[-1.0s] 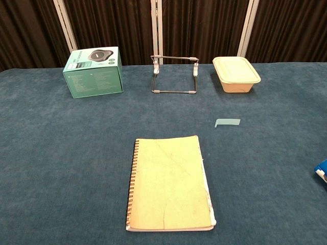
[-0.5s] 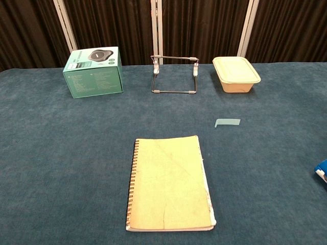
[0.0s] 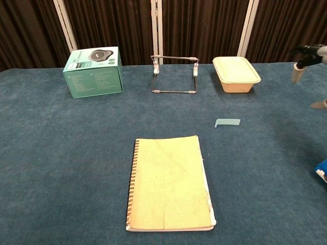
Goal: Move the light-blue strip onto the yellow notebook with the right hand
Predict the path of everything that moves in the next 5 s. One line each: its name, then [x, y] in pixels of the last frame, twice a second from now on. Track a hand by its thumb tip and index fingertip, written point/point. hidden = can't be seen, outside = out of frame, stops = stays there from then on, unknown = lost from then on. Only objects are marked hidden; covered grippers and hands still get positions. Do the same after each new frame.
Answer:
light-blue strip: [227, 122] [227, 122] [227, 122] [227, 122] [221, 119] [204, 132] [186, 168] [180, 171] stops
right robot hand: [312, 106]/[295, 83] [253, 117]/[244, 107] [240, 125]/[232, 117] [234, 125]/[231, 120] [226, 119]/[224, 116] [208, 128]/[206, 126] [192, 160]/[182, 154] [199, 158]/[158, 135] [222, 138]/[169, 93] outside outside
left robot hand: outside outside outside outside outside outside outside outside outside [3, 91]/[49, 86] [127, 138]/[152, 155]

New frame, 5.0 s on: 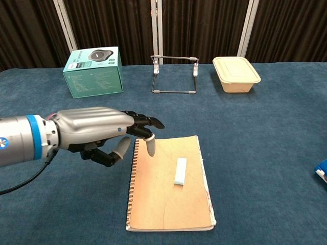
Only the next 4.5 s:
light-blue strip: [180, 171] [180, 171] [180, 175] [179, 176] stops
left robot hand: [127, 138]/[152, 155] [153, 159]/[175, 175] [158, 172]/[179, 185] [159, 175]/[181, 187] [157, 173]/[178, 185] [154, 178]/[173, 189] [157, 178]/[176, 189] [159, 180]/[177, 192] [152, 156]/[175, 166] [141, 118]/[171, 127]

